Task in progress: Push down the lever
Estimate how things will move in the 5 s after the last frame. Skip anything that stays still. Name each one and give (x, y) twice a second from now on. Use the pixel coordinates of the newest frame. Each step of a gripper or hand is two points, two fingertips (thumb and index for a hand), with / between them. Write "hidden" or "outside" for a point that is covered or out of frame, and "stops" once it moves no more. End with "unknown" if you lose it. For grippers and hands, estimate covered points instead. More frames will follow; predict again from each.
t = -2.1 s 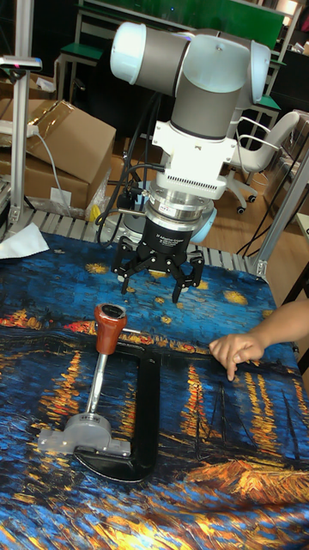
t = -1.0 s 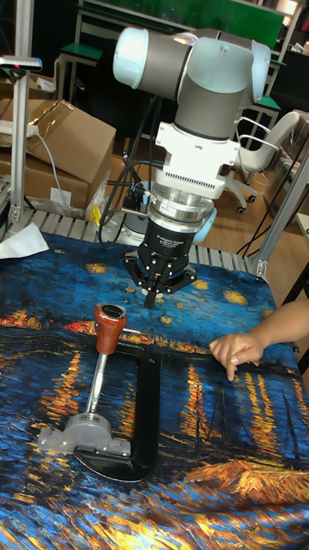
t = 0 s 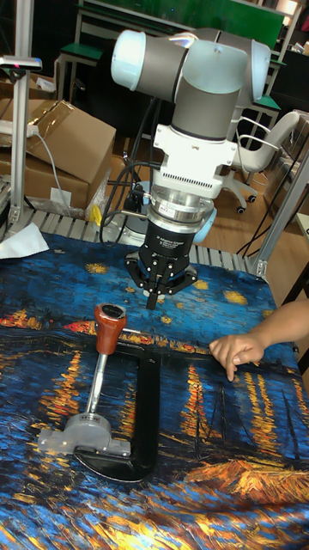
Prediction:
black two-finger gripper: (148, 308)/(153, 309) (151, 308)/(156, 309) (157, 310)/(161, 311) (162, 317)/(166, 317) (164, 327)/(168, 328) (150, 329)/(154, 330) (126, 322)/(130, 323) (94, 317)/(99, 318) (84, 315)/(88, 316) (78, 317)/(83, 318) (68, 325)/(73, 326)

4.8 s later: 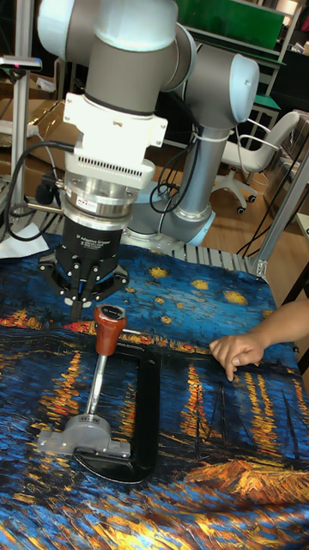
metal lever with red-brown handle and gray base: (95, 389) (95, 389) (98, 391) (103, 394) (108, 397) (116, 403) (121, 406) (121, 406) (122, 407) (123, 409) (125, 410)
black two-finger gripper: (72, 318)/(77, 319) (62, 335)/(68, 336) (78, 339)/(83, 340) (100, 337)/(106, 337) (123, 334)/(128, 335) (146, 346)/(151, 346) (159, 357)/(164, 357) (157, 368)/(162, 368) (159, 370)/(164, 370) (163, 366)/(168, 367) (167, 363)/(172, 363)
human hand: (235, 362)/(231, 380) (235, 362)/(231, 380) (235, 362)/(231, 380) (235, 362)/(231, 380) (235, 362)/(231, 380) (230, 367)/(222, 377) (213, 370)/(200, 372) (178, 371)/(156, 363) (163, 371)/(139, 359) stops

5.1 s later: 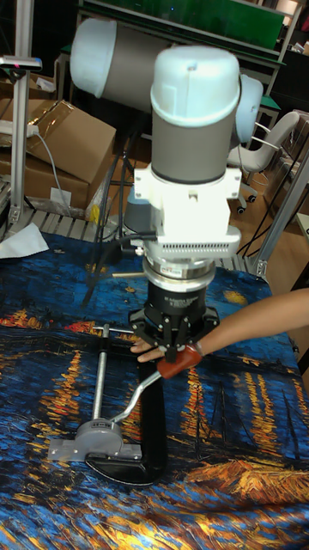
metal lever with red-brown handle and gray base: (125, 410) (128, 414) (128, 413) (127, 413) (127, 413) (128, 416) (129, 418) (130, 420) (131, 423) (131, 424) (131, 426)
black two-finger gripper: (168, 362)/(173, 363) (180, 383)/(185, 383) (177, 382)/(182, 382) (175, 381)/(180, 382) (175, 383)/(180, 384) (178, 389)/(183, 390) (180, 395)/(185, 396) (181, 400)/(186, 400) (181, 405)/(185, 406) (180, 407)/(185, 407) (180, 407)/(184, 408)

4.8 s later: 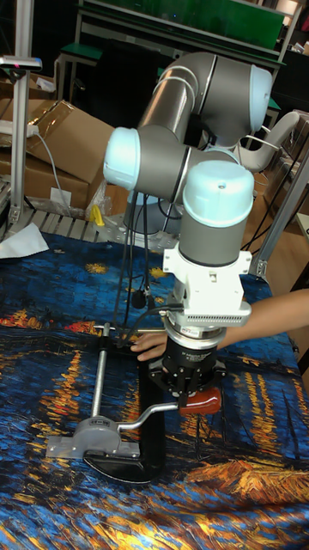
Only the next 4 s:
metal lever with red-brown handle and gray base: (131, 425) (130, 427) (130, 428) (130, 429) (130, 429) (130, 429) (130, 429) (129, 431) (128, 433)
black two-finger gripper: (180, 406)/(184, 406) (179, 410)/(183, 410) (177, 414)/(182, 415) (162, 396)/(167, 397) (138, 365)/(143, 366) (118, 336)/(123, 337) (111, 315)/(116, 316) (113, 316)/(118, 317) (113, 316)/(119, 317)
human hand: (163, 370)/(139, 358) (163, 370)/(139, 358) (162, 370)/(139, 358) (162, 370)/(139, 358) (162, 370)/(139, 358) (162, 370)/(139, 358) (163, 371)/(140, 358) (206, 415)/(179, 403) (231, 442)/(202, 430)

